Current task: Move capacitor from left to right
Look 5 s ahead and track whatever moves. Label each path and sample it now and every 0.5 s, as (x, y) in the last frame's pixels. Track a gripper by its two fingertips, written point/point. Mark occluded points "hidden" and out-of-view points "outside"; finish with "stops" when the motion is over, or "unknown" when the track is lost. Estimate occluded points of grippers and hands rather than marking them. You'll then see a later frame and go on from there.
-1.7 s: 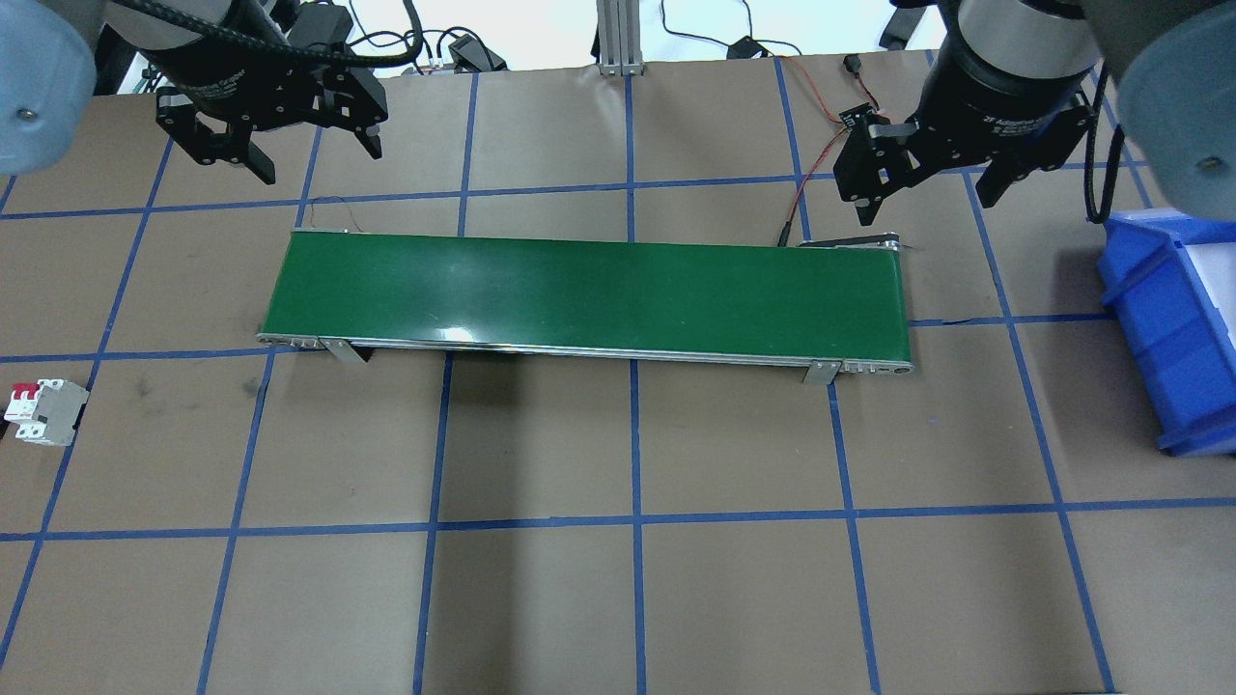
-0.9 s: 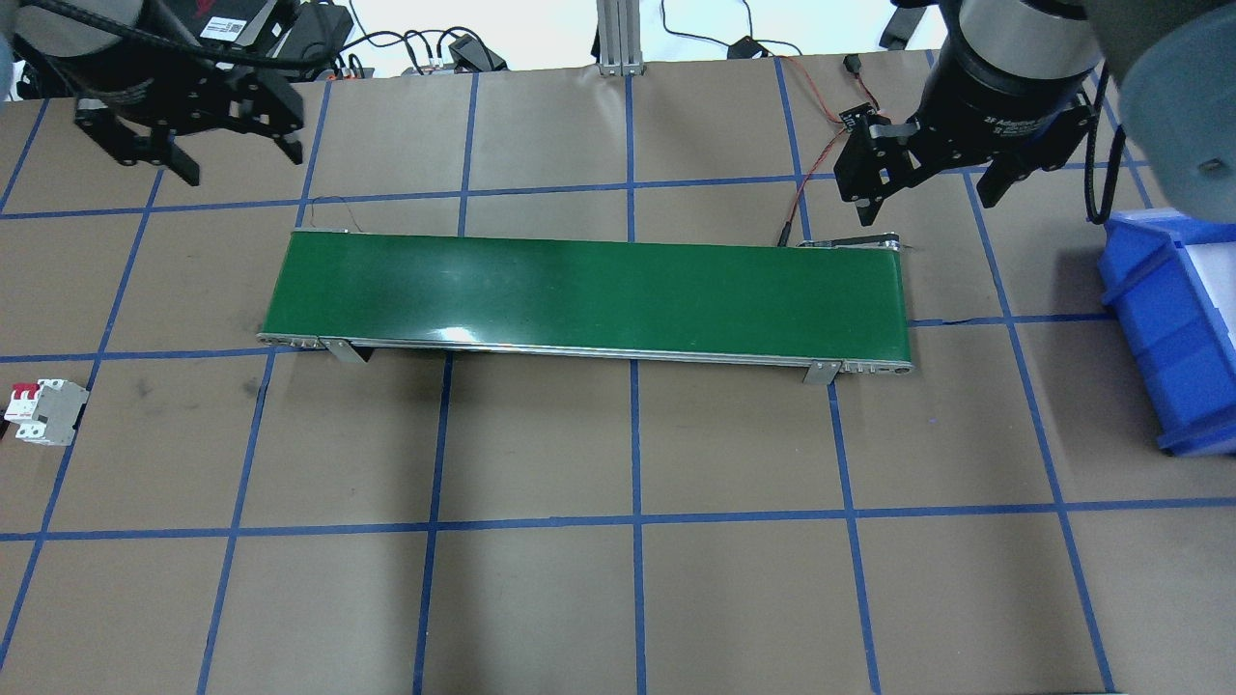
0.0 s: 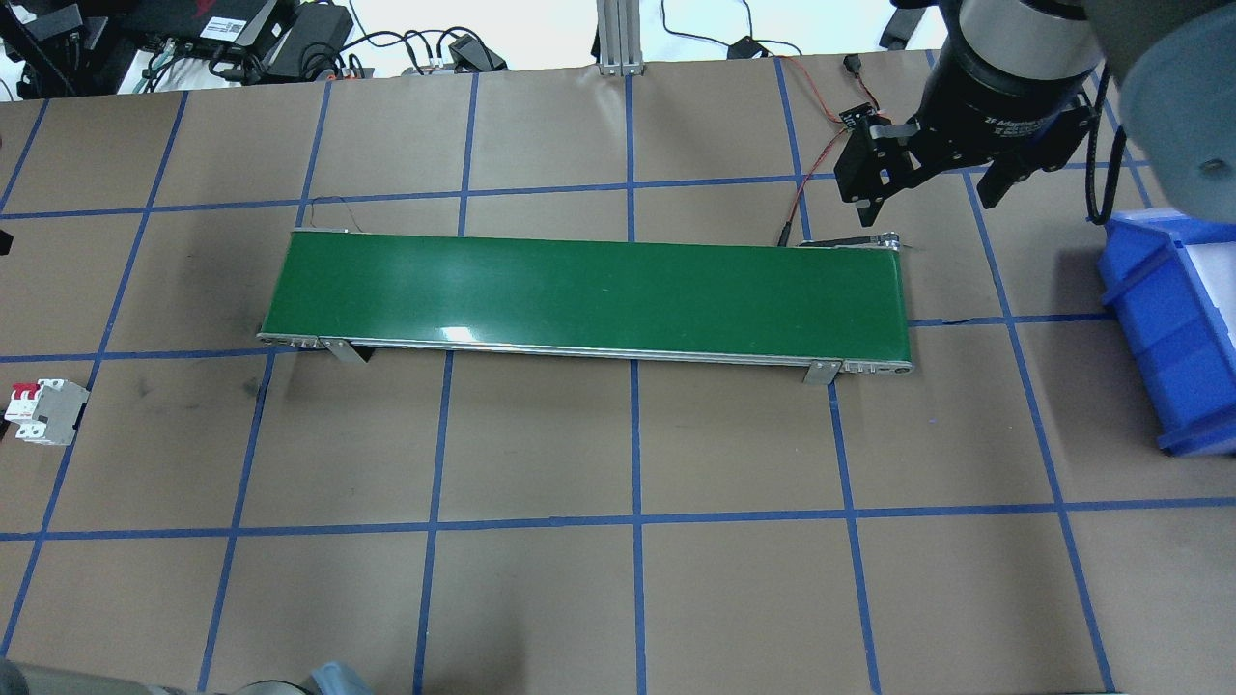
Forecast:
robot's left gripper: outside/(8, 246) outside outside outside outside/(4, 405) outside/(14, 420) outside outside outside (68, 235)/(98, 237) (238, 208)/(266, 208)

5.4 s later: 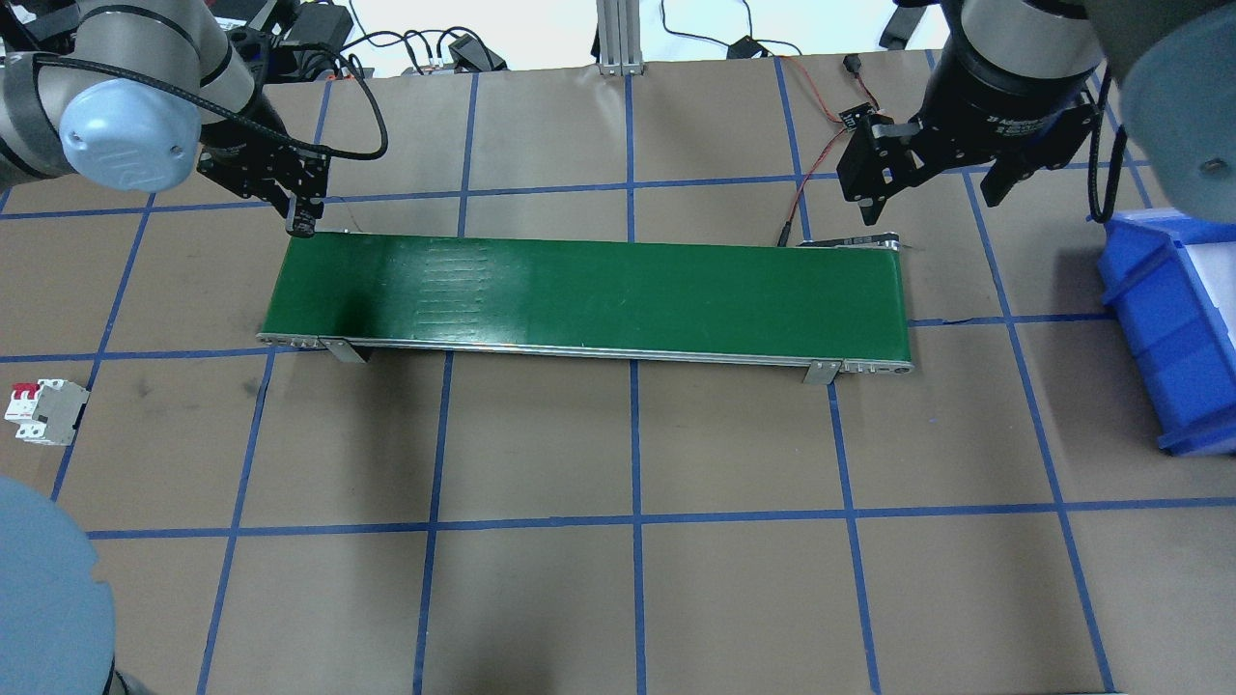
dark cylindrical capacitor: (303, 214) (322, 221) (340, 228) (338, 241) (343, 250) (357, 259) (387, 265) (420, 266) (453, 267) (486, 268) (518, 270)
robot's left gripper: (285, 213)/(312, 213) (310, 222)/(336, 221) (324, 228)/(348, 228) (325, 240)/(349, 241) (326, 248)/(351, 249) (338, 263)/(362, 263) (322, 237)/(391, 238) (285, 208)/(367, 207) (225, 203)/(322, 194) (237, 201)/(341, 185) (243, 200)/(347, 185)
robot's right gripper: (870, 214)/(982, 197) (871, 214)/(983, 198) (872, 214)/(984, 197) (878, 193)/(991, 172) (879, 213)/(983, 194) (863, 236)/(956, 223) (809, 242)/(891, 237) (790, 267)/(856, 265) (795, 268)/(863, 272) (789, 277)/(853, 285) (792, 275)/(857, 286)

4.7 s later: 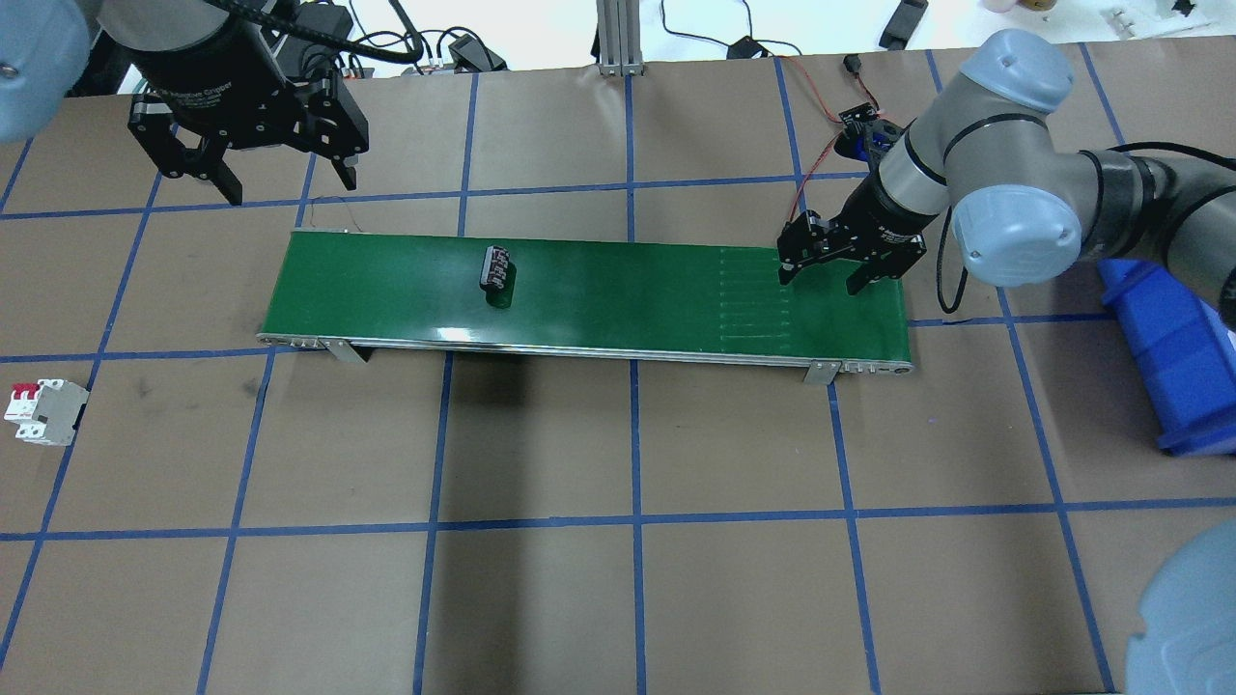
dark cylindrical capacitor: (496, 268) (528, 270) (561, 272) (596, 273) (630, 274) (663, 275) (696, 277) (730, 279) (765, 280) (807, 270) (869, 250)
robot's right gripper: (786, 276)/(849, 286) (793, 274)/(858, 285) (794, 274)/(859, 284) (801, 267)/(867, 276) (800, 266)/(866, 276) (776, 268)/(843, 282) (733, 270)/(801, 285) (726, 270)/(795, 284) (748, 280)/(813, 288) (787, 291)/(816, 291) (844, 260)/(871, 260)

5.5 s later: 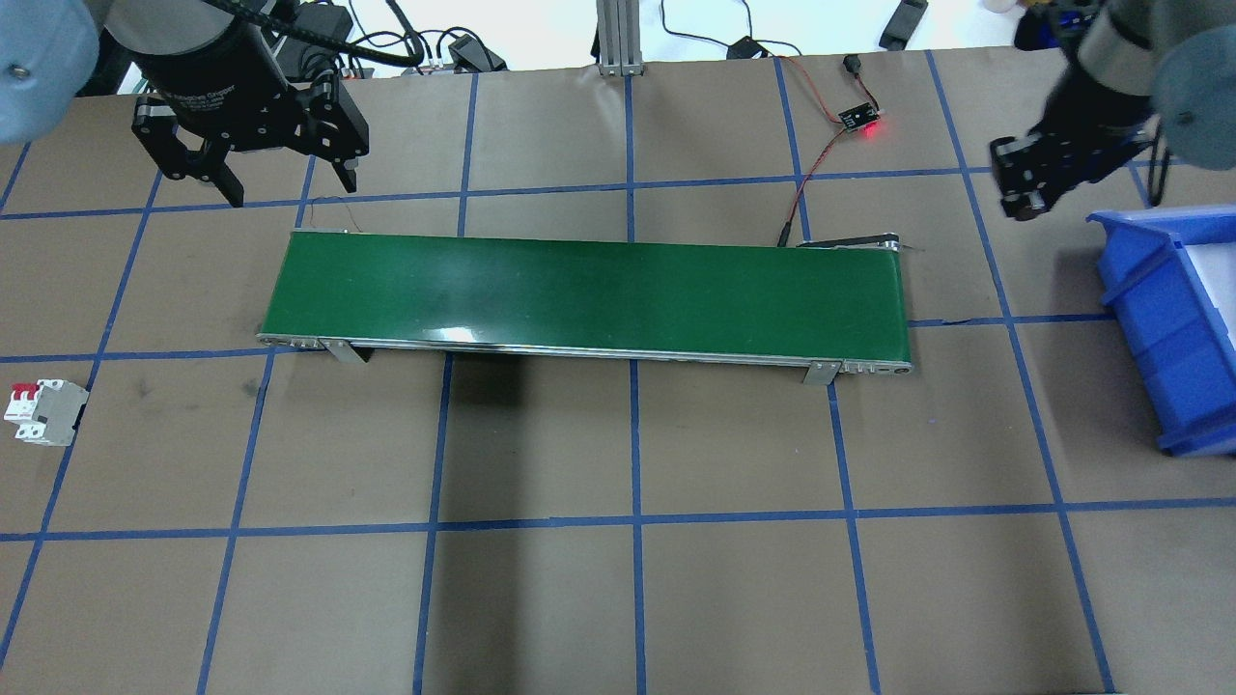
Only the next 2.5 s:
robot's right gripper: (1012, 206)/(1043, 202) outside outside outside (1202, 229)/outside (1007, 206)/(1105, 181)

